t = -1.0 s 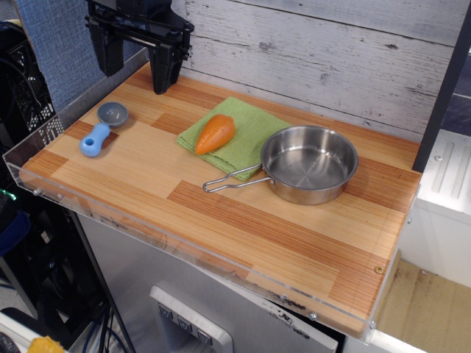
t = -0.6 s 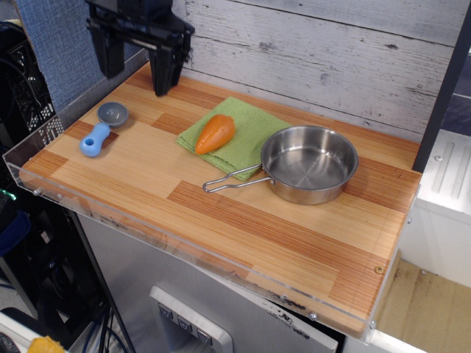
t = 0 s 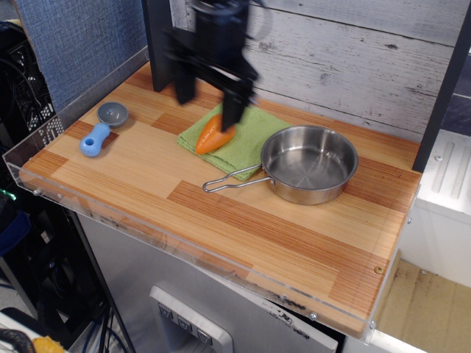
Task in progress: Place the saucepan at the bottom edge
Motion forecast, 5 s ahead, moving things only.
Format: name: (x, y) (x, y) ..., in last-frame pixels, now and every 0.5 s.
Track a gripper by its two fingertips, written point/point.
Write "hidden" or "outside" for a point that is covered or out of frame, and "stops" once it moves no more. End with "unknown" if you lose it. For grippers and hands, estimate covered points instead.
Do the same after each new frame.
steel saucepan: (305, 165) (305, 165) (305, 165) (308, 158) (290, 147) (244, 136) (223, 142) (236, 202) (252, 192) (245, 186) (246, 191)
green cloth: (235, 138) (235, 138) (235, 138) (233, 137) (230, 136) (225, 135) stops
orange toy carrot: (216, 134) (216, 134) (216, 134) (216, 133) (212, 132) (204, 130) hidden (204, 130) (204, 130) (201, 127) (201, 126)
black robot gripper: (185, 101)/(229, 127) (283, 161)/(315, 200) (310, 186)/(336, 227) (319, 185)/(334, 208) (308, 175)/(315, 188) (271, 159)/(278, 172) (258, 169)/(266, 184) (260, 234)/(267, 249) (270, 221)/(276, 233) (263, 218)/(269, 230) (258, 211)/(269, 230)

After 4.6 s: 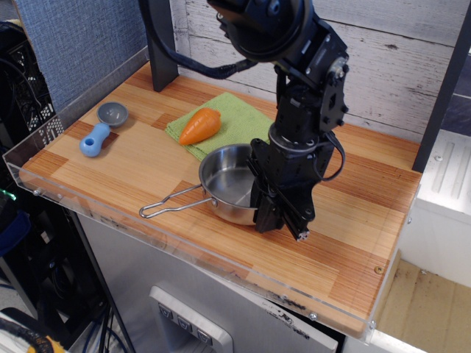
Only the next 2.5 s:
steel saucepan: (244, 185) (247, 192) (250, 199) (253, 204) stops
black robot gripper: (261, 218)/(267, 229) (257, 210)/(270, 230) (252, 202)/(272, 231) (243, 187)/(270, 222) (212, 146)/(250, 178) (181, 104)/(231, 134)

